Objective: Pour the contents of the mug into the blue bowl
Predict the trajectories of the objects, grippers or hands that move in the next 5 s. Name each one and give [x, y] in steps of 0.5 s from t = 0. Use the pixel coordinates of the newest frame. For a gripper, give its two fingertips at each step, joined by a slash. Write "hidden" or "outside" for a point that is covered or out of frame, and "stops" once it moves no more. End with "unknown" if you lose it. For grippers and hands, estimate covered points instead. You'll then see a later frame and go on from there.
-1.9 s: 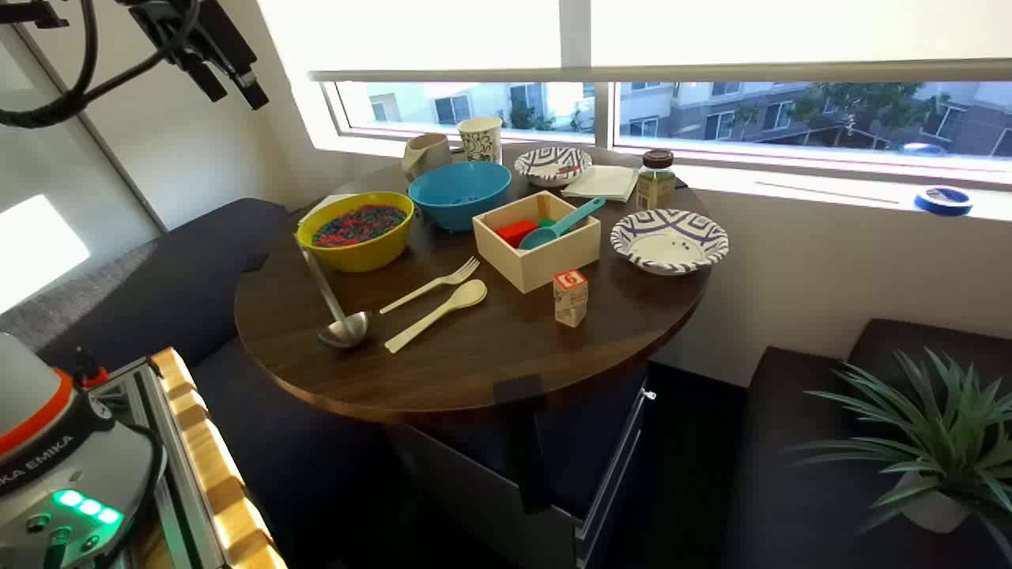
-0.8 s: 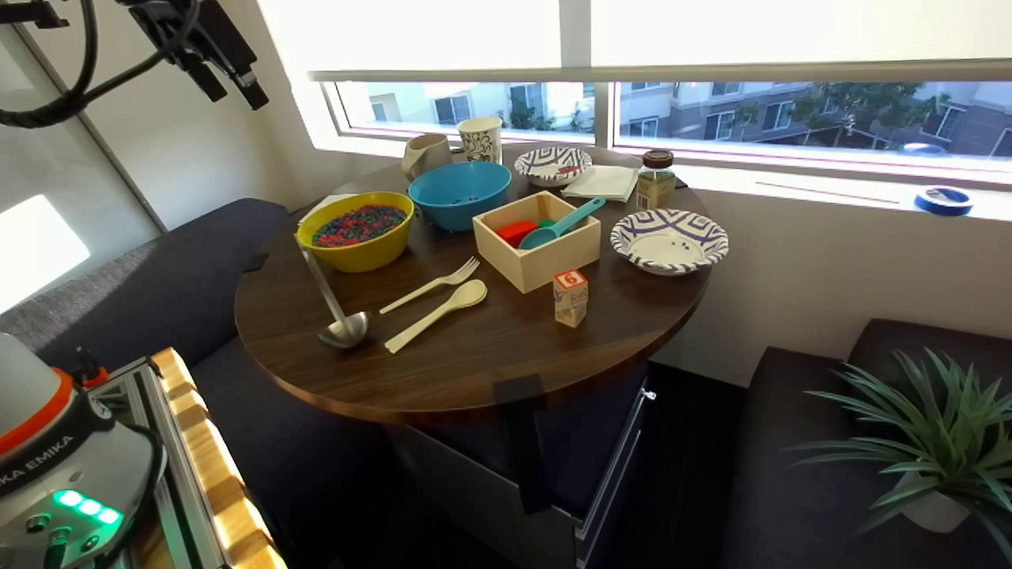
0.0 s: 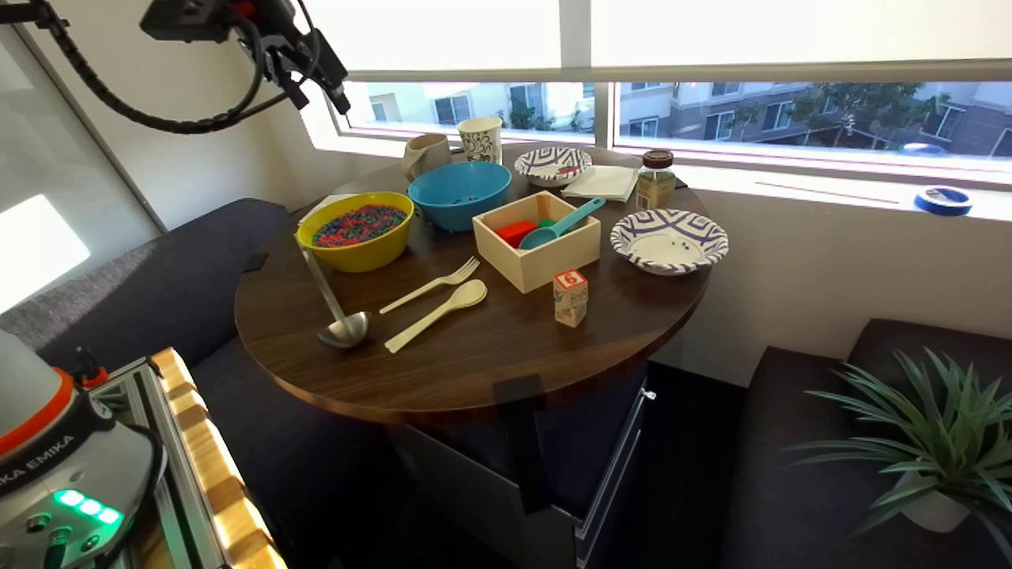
cream mug: [427, 158] [427, 158] [427, 158] [427, 158] [429, 158] [435, 157] [434, 152] [432, 147] [425, 129] [418, 111] [428, 128]
gripper: [347, 113]/[308, 109] [384, 140]/[348, 135] [405, 161]/[371, 156] [420, 172]/[392, 168] [417, 173]/[407, 172] [416, 170]/[406, 169] [413, 167]/[409, 167] [409, 152]/[408, 152] [406, 130]/[404, 130] [391, 113]/[389, 113] [396, 137]/[394, 138]

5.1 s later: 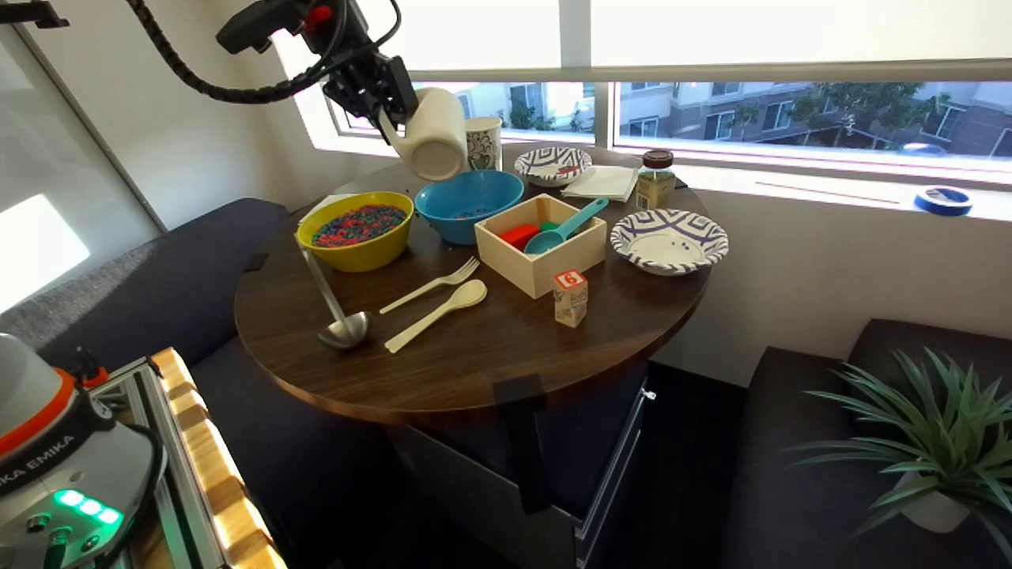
cream mug: [432, 133] [452, 139] [459, 136] [464, 133] [469, 129] [465, 126] [428, 119] [400, 114] [407, 109] [414, 104] [416, 106]
gripper: [399, 143]/[397, 144] [419, 152]/[417, 153] [430, 167]/[428, 169] [435, 157]/[432, 159] [442, 154]/[440, 157] [441, 153]/[439, 155] [395, 132]/[393, 133] [368, 118]/[365, 119] [385, 112]/[383, 111] [394, 106]/[392, 106] [385, 92]/[383, 91]

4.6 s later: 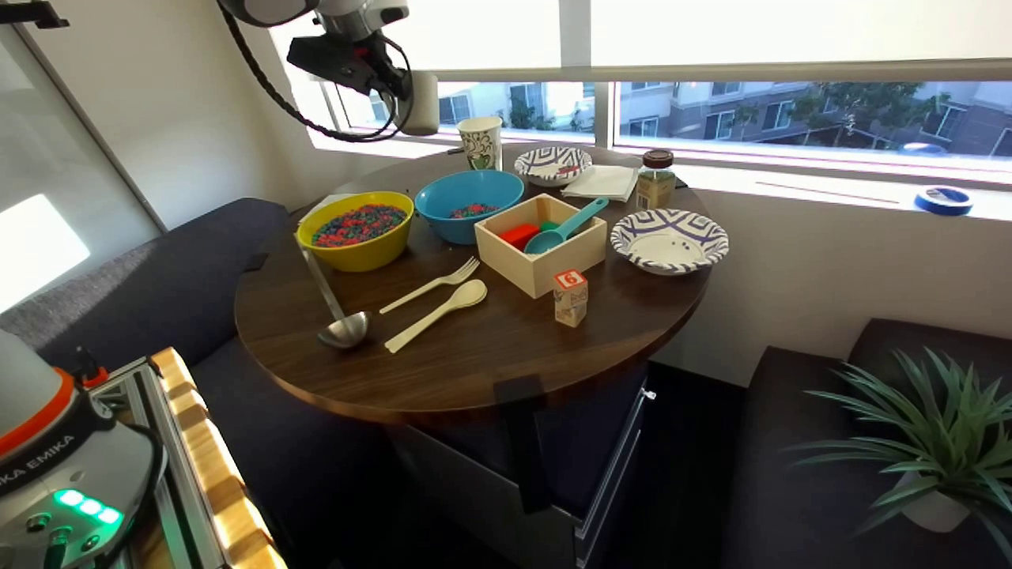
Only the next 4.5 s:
cream mug: [416, 103] [417, 107] [417, 112] [422, 127] [426, 143] [440, 145] [455, 144] [471, 152] [487, 160] [487, 160]
gripper: [389, 100]/[387, 99] [385, 93]/[383, 92] [390, 108]/[388, 107] [400, 132]/[398, 131] [402, 138]/[400, 137] [407, 139]/[395, 136] [408, 141]/[388, 134] [400, 143]/[378, 134] [402, 136]/[366, 124] [390, 121]/[346, 107]

